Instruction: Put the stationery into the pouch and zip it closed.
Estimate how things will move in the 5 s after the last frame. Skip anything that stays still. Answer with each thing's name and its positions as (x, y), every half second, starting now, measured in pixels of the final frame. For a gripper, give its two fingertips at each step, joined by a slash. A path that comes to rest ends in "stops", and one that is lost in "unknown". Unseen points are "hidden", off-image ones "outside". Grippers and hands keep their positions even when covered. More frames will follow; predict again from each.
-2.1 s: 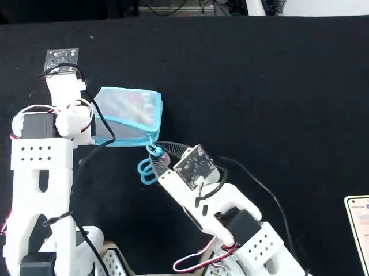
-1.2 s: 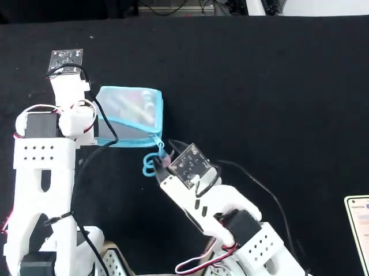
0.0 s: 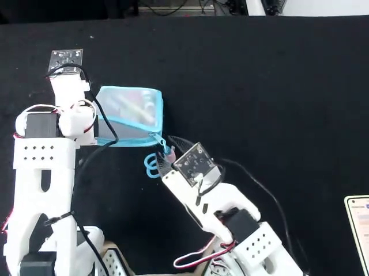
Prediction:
left gripper: (91, 115)/(95, 118) (91, 115)/(95, 118) (91, 115)/(95, 118) (91, 115)/(95, 118) (91, 115)/(95, 118) (91, 115)/(95, 118) (91, 115)/(95, 118) (91, 115)/(95, 118) (91, 115)/(95, 118) (91, 115)/(95, 118) (94, 112)/(104, 117)
right gripper: (156, 152)/(167, 136) (156, 151)/(167, 135) (158, 151)/(170, 135) (161, 146)/(173, 135) (163, 144)/(172, 138) (163, 147)/(170, 142) (162, 145)/(172, 138) (158, 144)/(172, 135) (155, 145)/(167, 137) (161, 145)/(168, 139) (163, 142)/(170, 134)

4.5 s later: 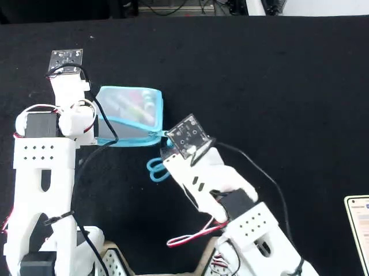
blue mesh zipper pouch: (125, 117) (131, 115) (135, 116) (130, 109) (111, 105) (104, 116) (103, 115) (114, 103) (122, 93) (110, 100) (98, 107)
left gripper: (91, 115)/(95, 118) (94, 112)/(104, 117) (84, 110)/(105, 116) (70, 118)/(101, 124) (81, 128)/(109, 130) (85, 131)/(111, 131) (106, 149)/(133, 155) (102, 143)/(129, 149) (95, 133)/(121, 137) (99, 132)/(126, 138) (103, 132)/(130, 139)
right gripper: (161, 145)/(168, 139) (163, 142)/(170, 134) (167, 136)/(174, 126) (166, 117)/(172, 107) (143, 115)/(150, 106) (120, 140)/(125, 131) (127, 132)/(134, 123) (131, 129)/(138, 119) stops

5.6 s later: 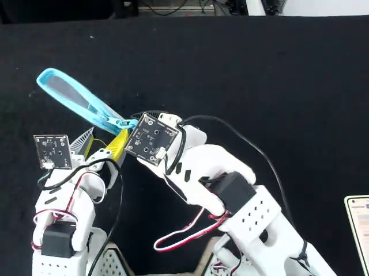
blue mesh zipper pouch: (84, 102) (82, 97) (101, 92) (119, 88) (134, 95) (148, 106) (156, 110) (149, 108) (135, 109) (129, 111) (130, 113)
left gripper: (94, 127)/(126, 129) (94, 122)/(123, 125) (97, 126)/(118, 128) (100, 129)/(114, 131) (108, 130)/(122, 135) (117, 130)/(132, 139) (124, 128)/(138, 139) (123, 132)/(132, 141) (113, 140)/(119, 145) (109, 140)/(117, 146) (112, 137)/(123, 144)
right gripper: (127, 125)/(131, 116) (125, 123)/(130, 114) (128, 124)/(132, 114) (130, 125)/(135, 115) (131, 125)/(136, 116) (132, 126)/(137, 117) (133, 126)/(137, 117) (132, 128)/(137, 118) (135, 130)/(140, 120) stops

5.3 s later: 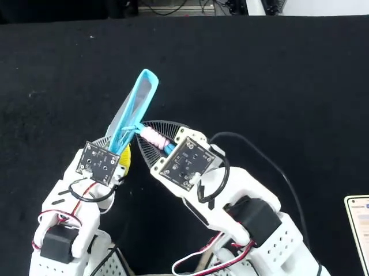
blue mesh zipper pouch: (131, 114) (129, 115) (129, 119) (137, 131) (137, 131) (137, 131) (137, 132) (138, 131) (139, 133) (140, 136) (141, 137)
left gripper: (114, 136)/(127, 143) (111, 138)/(124, 144) (113, 140)/(125, 147) (126, 145)/(136, 158) (126, 145)/(136, 158) (127, 145)/(137, 158) (127, 145)/(137, 158) (129, 145)/(138, 158) (132, 145)/(140, 160) stops
right gripper: (137, 133)/(141, 122) (137, 146)/(147, 132) (138, 160)/(150, 143) (138, 170)/(148, 150) (138, 169)/(149, 148) (143, 163)/(155, 143) (144, 161)/(153, 149) (156, 147)/(163, 138) (186, 124)/(193, 116) (201, 114)/(209, 106) (206, 112)/(214, 104)

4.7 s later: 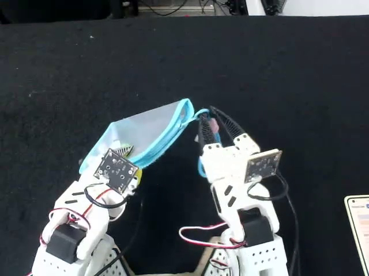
blue mesh zipper pouch: (140, 136) (142, 137) (142, 137) (140, 139) (138, 139) (133, 140) (131, 140) (130, 133) (103, 112) (74, 96) (52, 86)
left gripper: (133, 146)/(141, 161) (136, 146)/(143, 161) (136, 146)/(143, 162) (136, 147)/(143, 162) (135, 147)/(142, 161) (131, 147)/(139, 160) (129, 147)/(138, 160) (126, 145)/(135, 158) (98, 134)/(107, 140) (70, 123)/(79, 123) (50, 111)/(59, 108)
right gripper: (202, 113)/(210, 106) (209, 110)/(217, 103) (210, 109)/(219, 102) (211, 103)/(219, 98) (210, 102)/(218, 98) (208, 106)/(216, 102) (207, 114)/(227, 108) (214, 116)/(237, 111) (209, 116)/(224, 113) (202, 116)/(211, 114) (192, 118)/(198, 116)

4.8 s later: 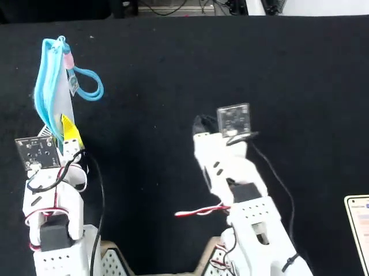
blue mesh zipper pouch: (55, 91) (48, 78) (74, 74) (73, 76) (85, 87) (83, 78) (87, 70) (90, 65) (103, 68) (117, 71) (124, 93)
left gripper: (53, 117)/(62, 114) (45, 103)/(55, 99) (67, 98)/(78, 96) (69, 100)/(80, 99) (78, 107)/(88, 106) (77, 97)/(86, 96) (80, 88)/(89, 87) (83, 83)/(92, 82) (97, 84)/(106, 85) (111, 85)/(119, 87) (124, 99)/(137, 102)
right gripper: (196, 117)/(202, 115) (187, 120)/(193, 118) stops

